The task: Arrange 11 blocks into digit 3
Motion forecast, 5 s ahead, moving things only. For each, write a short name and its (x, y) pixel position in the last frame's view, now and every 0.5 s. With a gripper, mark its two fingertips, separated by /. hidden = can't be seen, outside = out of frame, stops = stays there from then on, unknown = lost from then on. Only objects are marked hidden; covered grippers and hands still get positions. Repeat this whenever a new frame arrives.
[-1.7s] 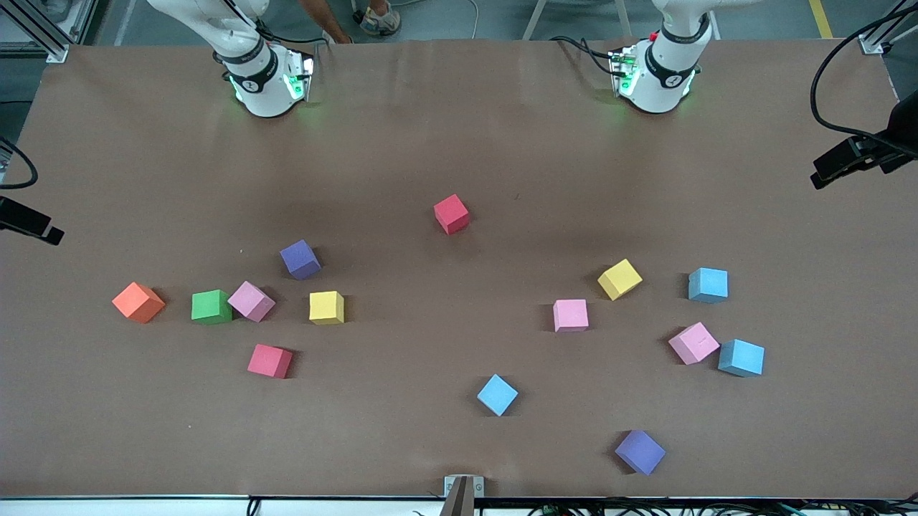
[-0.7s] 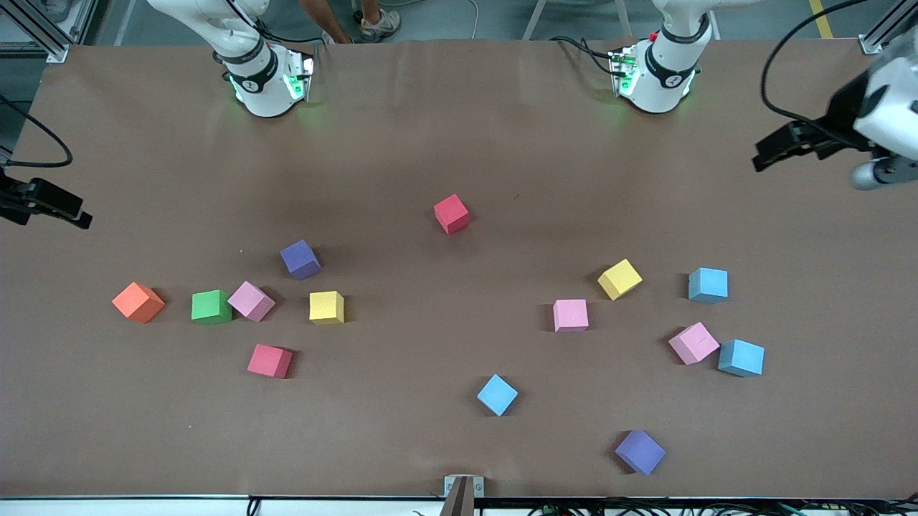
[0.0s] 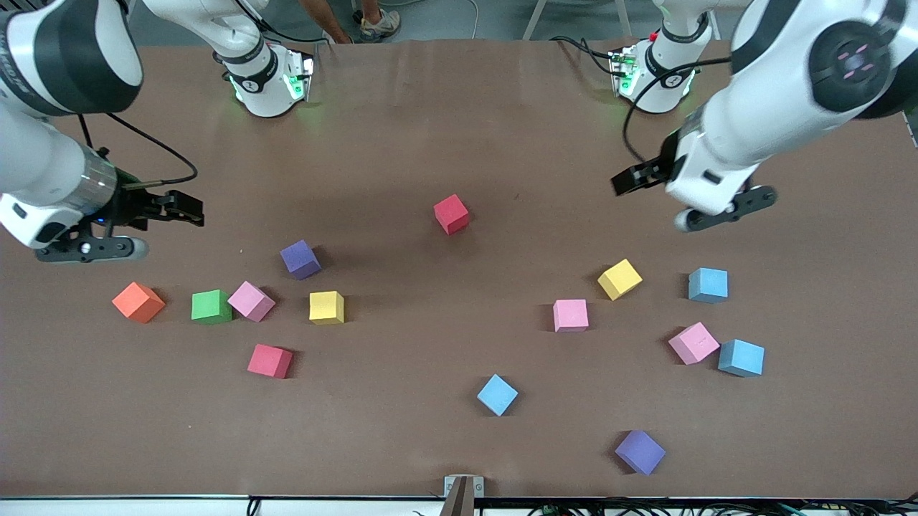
red cube: (452, 214) hidden hidden hidden hidden hidden hidden hidden hidden hidden (448, 169)
robot's left gripper: (616, 192)/(665, 175) (505, 231)/(544, 210) (455, 247)/(488, 225) (435, 222)/(467, 203) (439, 227)/(469, 208) (441, 219)/(460, 206) (451, 215)/(462, 198) (452, 198)/(455, 178) (452, 194)/(452, 174) (444, 180)/(445, 160) (444, 174)/(445, 154)
robot's right gripper: (151, 225)/(203, 221) (215, 240)/(262, 238) (260, 282)/(304, 287) (292, 310)/(332, 313) (301, 314)/(341, 316) (300, 319)/(340, 317) (300, 320)/(339, 315) (302, 315)/(339, 311) (311, 312)/(333, 310) (314, 308)/(328, 308) (319, 288)/(328, 291)

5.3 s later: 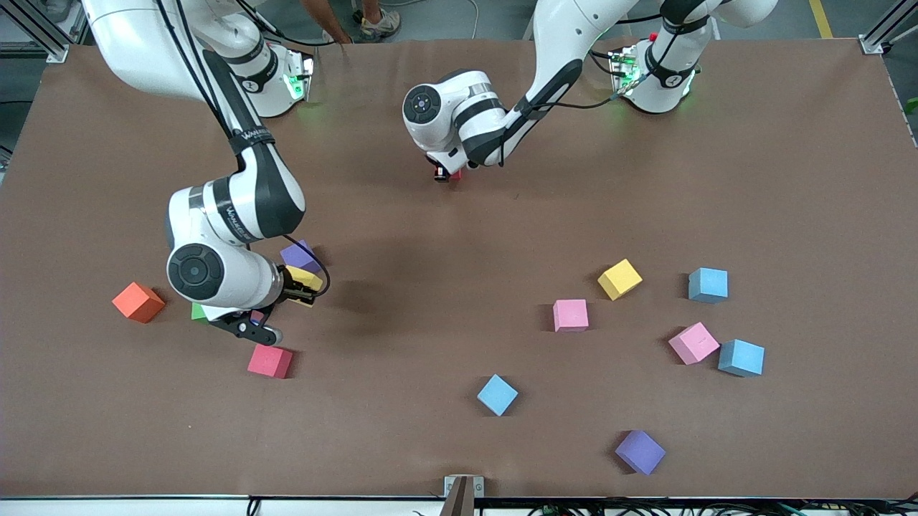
yellow cube: (303, 285) (294, 281) (285, 257) (302, 234) (332, 215) (362, 197) (388, 183) (401, 178) (408, 173) (415, 167) (417, 165)
robot's left gripper: (446, 174)/(447, 151) (449, 172)/(451, 138) (453, 156)/(461, 120) (517, 247)/(526, 206) (621, 312)/(626, 266) (640, 300)/(669, 263) (633, 281)/(671, 257) (619, 291)/(654, 268) (604, 294)/(634, 272) stops
robot's right gripper: (295, 287)/(303, 290) (290, 286)/(298, 290) (271, 256)/(278, 263) (294, 234)/(297, 242) (336, 203)/(337, 211) (362, 192)/(362, 200) (385, 179)/(385, 187) (400, 174)/(399, 181) (406, 172)/(405, 179) (414, 163)/(413, 170) (416, 161)/(416, 167)

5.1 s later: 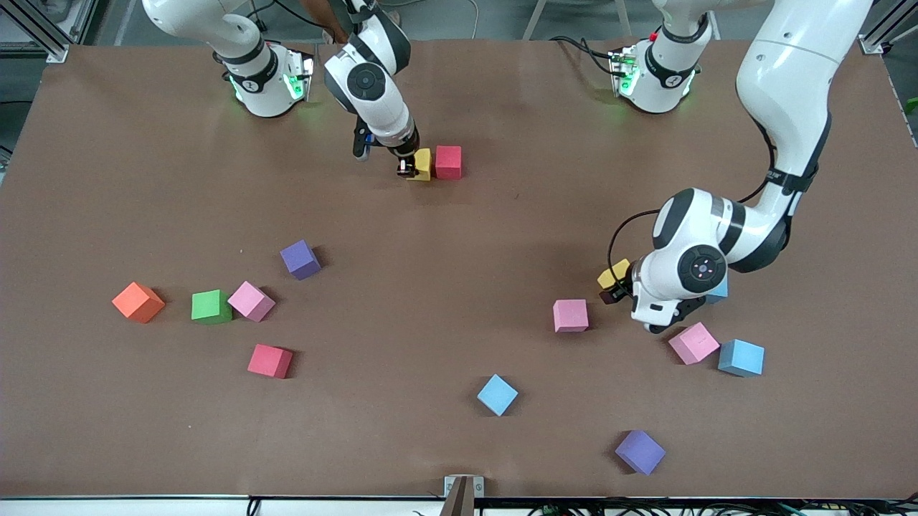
yellow cube: (620, 280) (620, 280) (620, 280) (620, 280) (620, 280) (620, 280) (620, 279) (616, 270) (583, 245) (533, 213) (503, 191)
robot's left gripper: (609, 292)/(640, 271) (626, 293)/(659, 274) (610, 293)/(640, 274) (603, 289)/(633, 271) (610, 288)/(641, 269) (613, 286)/(644, 267) (607, 285)/(636, 268) (616, 287)/(631, 272) (578, 258)/(588, 237) (525, 222)/(529, 200) (501, 200)/(501, 178)
robot's right gripper: (416, 161)/(416, 167) (417, 161)/(416, 168) (419, 159)/(418, 166) (421, 159)/(421, 166) (423, 155)/(422, 167) (423, 142)/(421, 174) (418, 139)/(415, 173) (400, 142)/(400, 177) (346, 184)/(359, 218) (304, 231)/(320, 265) (282, 241)/(302, 273)

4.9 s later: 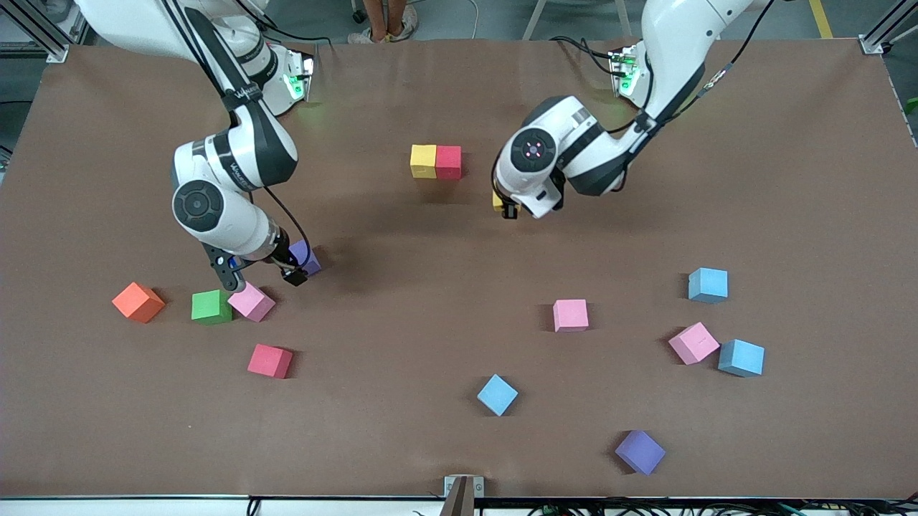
yellow cube: (506, 196) (481, 154) (479, 152) (481, 155) (483, 158) (480, 162) (478, 166) stops
purple cube: (300, 259) (300, 259) (300, 259) (300, 259) (300, 259) (300, 259) (300, 259) (300, 258) (300, 257) (323, 256) (353, 255)
robot's left gripper: (505, 206)/(505, 184) (475, 162)/(476, 141) (484, 157)/(484, 138) (487, 170)/(488, 151) (480, 166)/(482, 147) (478, 172)/(479, 154) (475, 175)/(476, 156) (471, 172)/(472, 153) (470, 172)/(471, 151) (471, 172)/(473, 141) (467, 167)/(469, 135)
robot's right gripper: (284, 241)/(303, 274) (275, 242)/(297, 274) (274, 244)/(297, 274) (278, 246)/(300, 275) (283, 251)/(304, 279) (283, 248)/(304, 276) (283, 245)/(304, 273) (286, 245)/(304, 269) (291, 250)/(302, 263) (295, 265)/(304, 272) (326, 266)/(336, 270)

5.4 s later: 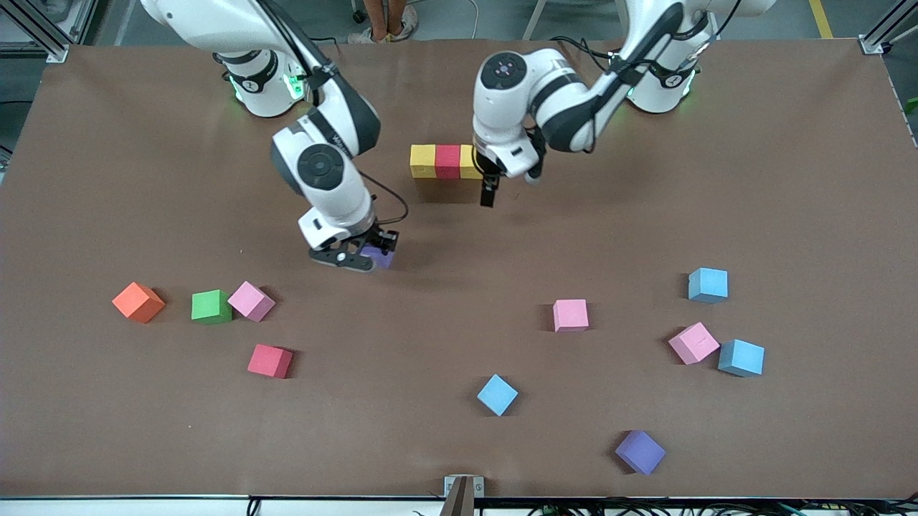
purple cube: (377, 254) (400, 230) (417, 213) (424, 202) (425, 194) (425, 189) (425, 186) stops
light blue cube: (707, 285) (707, 285) (707, 285) (707, 285) (707, 285) (704, 284) (705, 284) (709, 286) (716, 291) (711, 299) (678, 299)
robot's left gripper: (489, 207)/(495, 174) (575, 283)/(589, 247) (673, 307)/(701, 277) (721, 287)/(761, 275) (702, 286)/(740, 285) (689, 283)/(723, 282) (695, 284)/(716, 283) (703, 284)/(722, 280) (710, 293)/(728, 283) (710, 306)/(725, 292) (676, 306)/(688, 288)
robot's right gripper: (370, 247)/(381, 250) (395, 229)/(405, 228) (410, 208)/(420, 207) (415, 202)/(425, 201) (419, 194)/(428, 193) (415, 188)/(424, 187) stops

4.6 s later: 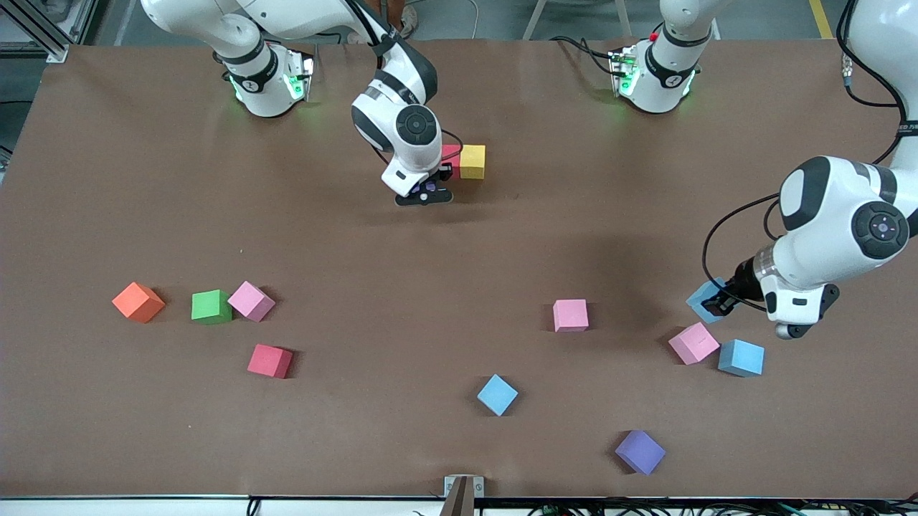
light blue cube: (710, 301) (672, 298) (651, 294) (641, 295) (633, 295) (620, 291) (599, 283) (580, 280) (571, 278) (549, 270) (537, 272)
robot's left gripper: (706, 307)/(721, 292) (670, 306)/(682, 287) (647, 304)/(656, 283) (642, 306)/(650, 284) (630, 303)/(638, 281) (620, 302)/(628, 280) (597, 293)/(602, 269) (580, 291)/(581, 267) (572, 291)/(572, 267) (549, 280)/(549, 257) (536, 283)/(535, 260)
robot's right gripper: (418, 184)/(428, 183) (416, 184)/(428, 183) (401, 199)/(437, 198) (299, 256)/(339, 268) (251, 314)/(290, 322) (253, 336)/(291, 342) (243, 345)/(282, 348) (242, 354)/(281, 357) (244, 360)/(283, 364) stops

